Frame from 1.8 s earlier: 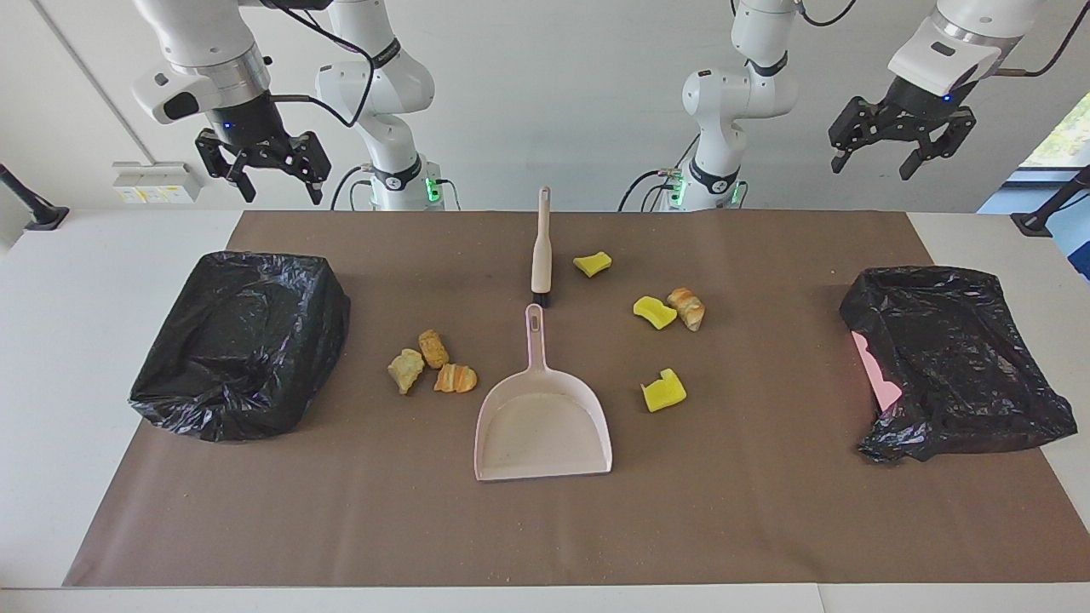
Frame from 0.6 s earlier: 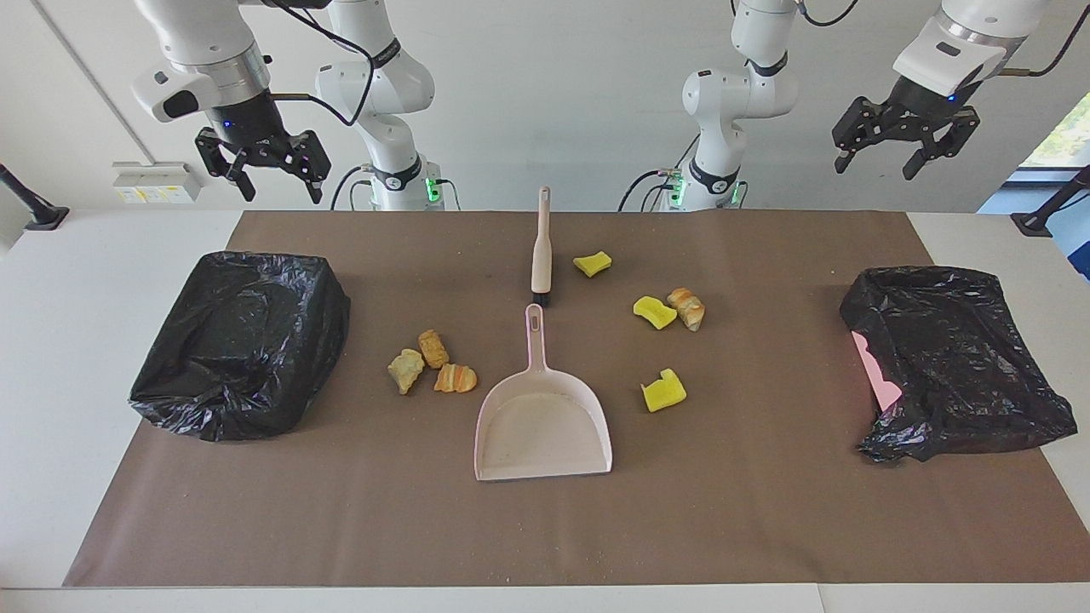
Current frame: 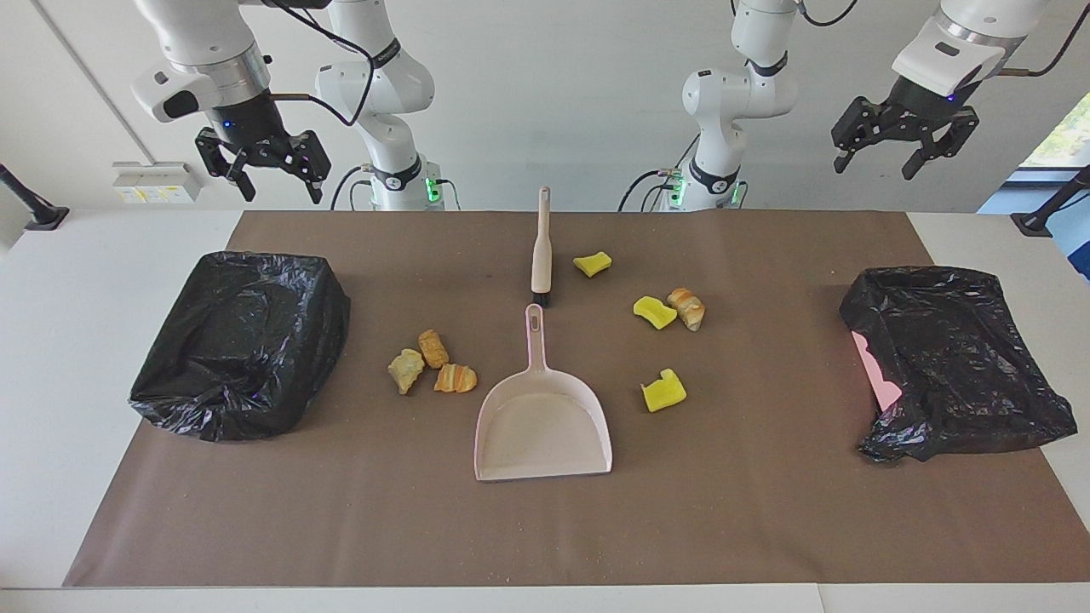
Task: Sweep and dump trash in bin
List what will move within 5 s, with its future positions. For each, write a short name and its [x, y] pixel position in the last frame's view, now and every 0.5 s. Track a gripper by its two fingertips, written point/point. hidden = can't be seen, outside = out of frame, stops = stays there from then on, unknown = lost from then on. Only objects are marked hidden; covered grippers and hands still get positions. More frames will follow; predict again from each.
hand brush with black bristles: [542, 254] [542, 254] [542, 254] [542, 254] [542, 254] [542, 254] [542, 254] [542, 254] [543, 255] [563, 250] [579, 242]
robot's left gripper: [842, 169]/[906, 174] [838, 169]/[902, 174] [804, 167]/[868, 176] [696, 166]/[752, 174] [602, 188]/[650, 193] [544, 203]/[585, 208] [528, 215]/[567, 220] [532, 216]/[558, 219] [539, 217]/[549, 218] [564, 206]/[575, 207] [580, 192]/[591, 193]
robot's right gripper: [254, 197]/[315, 200] [253, 198]/[315, 200] [259, 197]/[320, 200] [290, 187]/[348, 192] [293, 185]/[351, 191] [285, 189]/[343, 194] [285, 192]/[345, 194] [271, 193]/[331, 194] [262, 197]/[321, 196] [258, 204]/[319, 204] [306, 218]/[366, 218]

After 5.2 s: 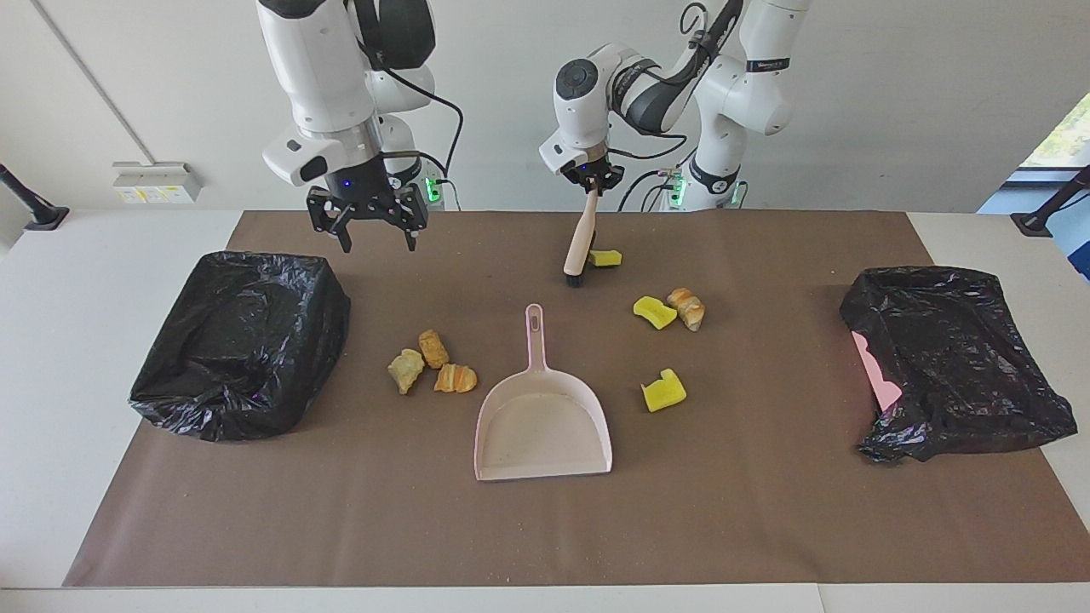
pink dustpan: [542, 414] [542, 414] [542, 414] [541, 414] [537, 417] [541, 384] [543, 331] [529, 317] [518, 307] [527, 295] [540, 287]
hand brush with black bristles: [581, 238] [616, 258] [666, 297] [702, 327] [698, 376] [682, 406] [668, 417] [648, 376] [654, 327] [663, 294] [673, 273]
yellow sponge piece: [605, 257] [634, 272] [668, 299] [673, 308] [674, 307] [674, 306] hidden [674, 308] stops
yellow and green sponge piece: [654, 312] [662, 316] [676, 325] [682, 332] [688, 332] [690, 333] [688, 334] [688, 334] [690, 319] [695, 309] [703, 303]
yellow and green sponge piece: [663, 390] [663, 390] [663, 390] [663, 390] [663, 390] [664, 389] [666, 388] [669, 375] [679, 335] [686, 312] [690, 308]
robot's left gripper: [589, 192]/[600, 194] [619, 213]/[630, 215] [658, 248]/[670, 249] [688, 269]/[700, 270] [665, 327]/[676, 325] [642, 358]/[651, 355] [625, 366]/[633, 363] [607, 336]/[614, 331] [617, 289]/[625, 284] [630, 251]/[640, 247] [639, 231]/[649, 228]
robot's right gripper: [354, 252]/[412, 250] [463, 318]/[515, 317] [505, 333]/[553, 331] [513, 335]/[556, 333] [520, 339]/[536, 338] [497, 320]/[513, 314] [473, 274]/[486, 264] [443, 282]/[453, 269] [437, 276]/[445, 264] [450, 268]/[456, 256] [462, 274]/[465, 262]

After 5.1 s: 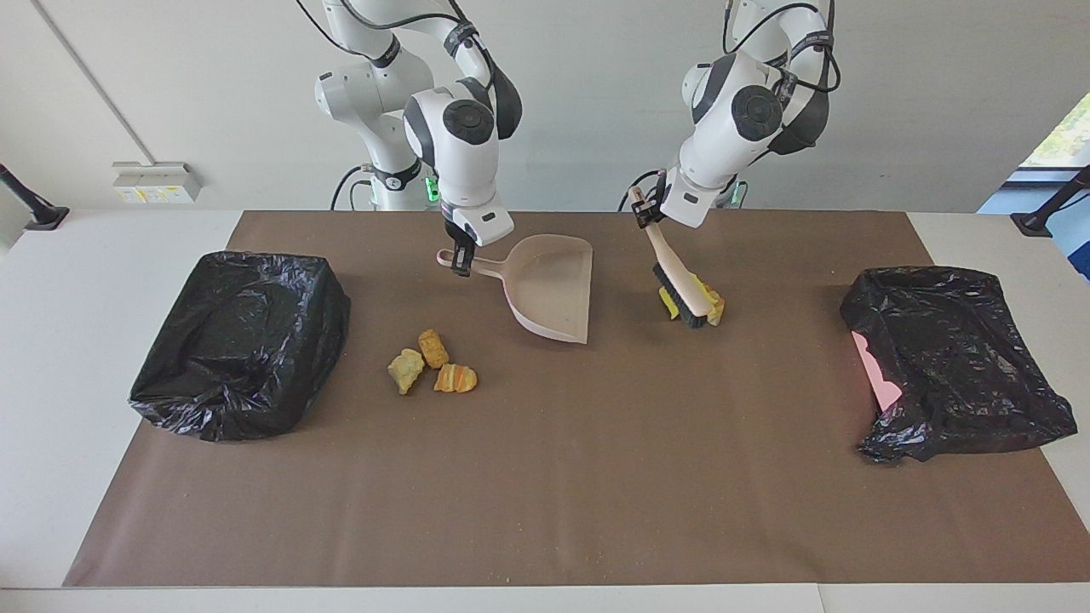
pink dustpan: [543, 284] [563, 291] [578, 297] [589, 299] [578, 295] [569, 293] [569, 293] [567, 295] stops
hand brush with black bristles: [676, 267] [695, 254] [716, 250] [728, 257] [742, 284] [702, 290] [633, 279] [617, 284] [652, 312] [663, 369] [655, 377]
yellow sponge piece: [673, 300] [673, 300] [673, 300] [673, 300] [673, 300] [647, 296] [586, 294] [549, 295] stops
yellow and green sponge piece: [705, 301] hidden [702, 308] [681, 334] [681, 334] [669, 335] [630, 338] [603, 343] [596, 347] stops
yellow and green sponge piece: [691, 306] [697, 306] [689, 317] [657, 351] [657, 351] [647, 354] [621, 365] [606, 374] stops
small croissant: [707, 303] [706, 303] [705, 303] [705, 303] [705, 303] [675, 299] [608, 285] [571, 278] stops
robot's left gripper: [641, 225]/[652, 221] [664, 209]/[675, 206] [682, 200]/[694, 197] [700, 209]/[711, 207] [716, 244]/[727, 242] [691, 249]/[702, 248] [622, 238]/[633, 240] [602, 224]/[613, 227] [657, 252]/[669, 256] [670, 323]/[683, 327] [686, 336]/[697, 343]
robot's right gripper: [464, 275]/[468, 263] [488, 280]/[491, 268] [505, 283]/[508, 272] [517, 287]/[520, 276] [502, 279]/[505, 268] [496, 275]/[500, 263] [496, 275]/[500, 264] [496, 275]/[500, 264] [492, 269]/[498, 258] stops

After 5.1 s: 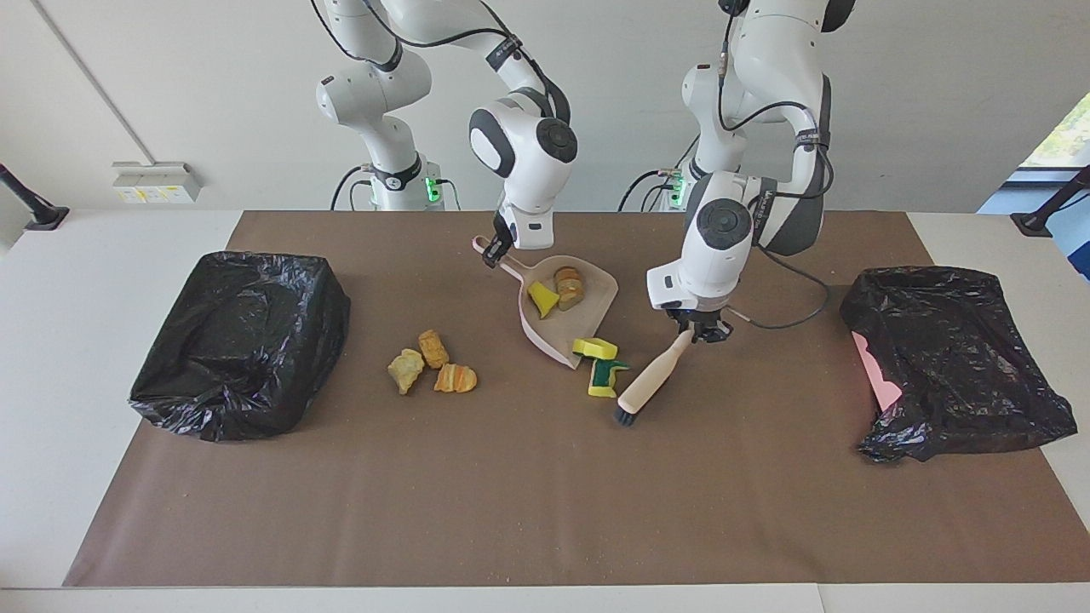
pink dustpan: [562, 301] [562, 301] [562, 301] [565, 301] [555, 297] [489, 284] [362, 279] [248, 276] [194, 290] [190, 297] [181, 288]
hand brush with black bristles: [654, 376] [621, 318] [599, 307] [625, 310] [646, 313] [648, 300] [602, 254] [580, 233] stops
yellow sponge piece: [542, 298] [542, 298] [540, 298] [546, 299] [536, 296] [466, 280] [338, 273] [225, 271] [169, 285] [174, 296] [194, 293]
yellow and green sponge piece: [594, 347] [571, 311] [564, 294] [572, 310] [563, 306] [495, 292] [363, 283] [248, 279] [197, 292] [212, 304] [242, 300]
yellow and green sponge piece: [605, 378] [580, 337] [571, 324] [584, 335] [577, 331] [511, 318] [375, 314] [255, 308] [211, 321] [230, 332] [244, 330]
small croissant: [569, 286] [569, 284] [569, 283] [572, 284] [562, 280] [499, 263] [382, 258] [274, 257] [218, 270] [221, 277] [235, 272]
robot's left gripper: [684, 334]/[695, 341] [656, 283]/[665, 291] [622, 259]/[632, 264] [636, 262]/[648, 265] [648, 262]/[661, 263] [638, 255]/[650, 255] [589, 212]/[601, 212] [567, 196]/[578, 196] [564, 196]/[575, 196] [557, 195]/[583, 195] [565, 210]/[605, 210]
robot's right gripper: [490, 266]/[498, 256] [491, 265]/[499, 256] [492, 266]/[500, 257] [494, 269]/[501, 259] [481, 267]/[488, 256] [413, 250]/[421, 238] [277, 239]/[291, 227] [154, 234]/[170, 224] [90, 255]/[105, 244] [75, 269]/[85, 255] [64, 270]/[68, 255]

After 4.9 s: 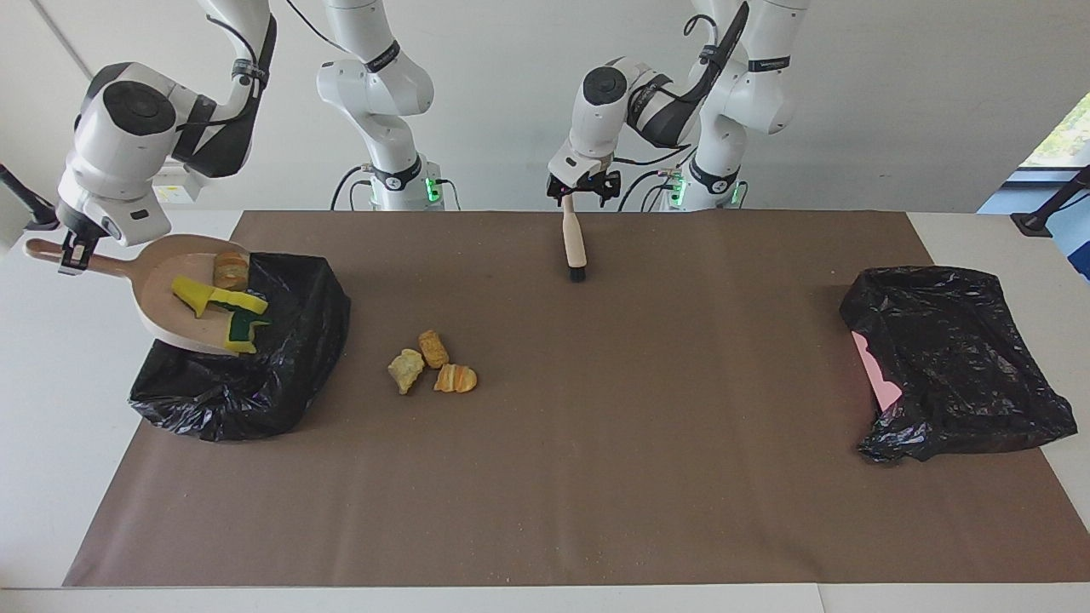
pink dustpan: [186, 291] [161, 273] [131, 260] [161, 251] [278, 284] [404, 325] [507, 366] [562, 393] [582, 403] stops
yellow sponge piece: [191, 295] [212, 286] [213, 296] stops
robot's left gripper: [558, 204]/[597, 204] [607, 244]/[653, 246] [698, 234]/[755, 240] [794, 191]/[859, 196] [821, 185]/[886, 190] [817, 180]/[881, 186] [828, 177]/[891, 182] [832, 179]/[895, 184] [841, 185]/[904, 189] [834, 178]/[898, 183] [838, 176]/[902, 181]
robot's right gripper: [67, 271]/[72, 256] [38, 257]/[39, 241] outside/[3, 215] [20, 194]/[32, 181] [175, 224]/[191, 214] [350, 254]/[367, 248] [477, 291]/[494, 289] [550, 318]/[566, 318] [574, 324]/[589, 324] [567, 330]/[585, 330] [553, 316]/[599, 315]

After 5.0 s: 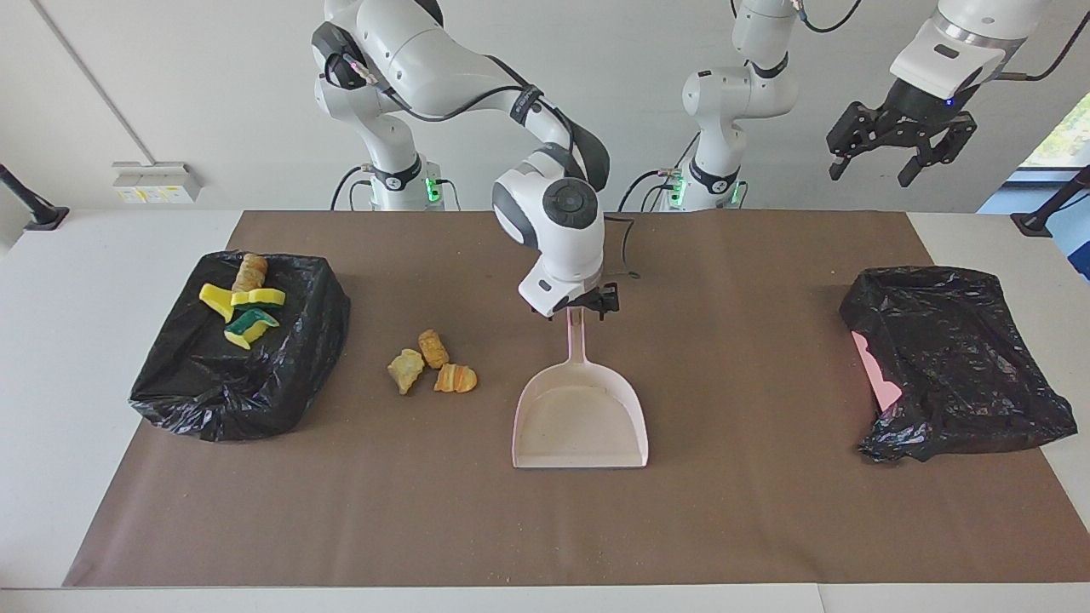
pink dustpan: [579, 405] [579, 405] [579, 405] [579, 405] [579, 405] [579, 405] [579, 405] [579, 407] [584, 408] [595, 386] [582, 373]
hand brush with black bristles: [572, 232] [572, 232] [572, 232] [572, 232] [572, 232] [572, 232] [552, 228] [512, 228] [431, 262] [377, 341] [387, 352]
robot's left gripper: [837, 176]/[902, 181] [836, 173]/[900, 178] [817, 181]/[882, 189] [697, 246]/[755, 259] [592, 302]/[642, 311] [564, 328]/[611, 333] [561, 333]/[604, 337] [569, 341]/[589, 343] [582, 343]/[598, 345] [628, 320]/[643, 328] [627, 314]/[638, 326]
robot's right gripper: [553, 317]/[599, 317] [552, 242]/[599, 240] [550, 190]/[591, 185] [545, 195]/[583, 190] [547, 195]/[585, 190] [557, 195]/[571, 194] [552, 193]/[563, 191] [501, 179]/[513, 178] [422, 209]/[435, 209] [375, 288]/[388, 288] [382, 295]/[395, 295]

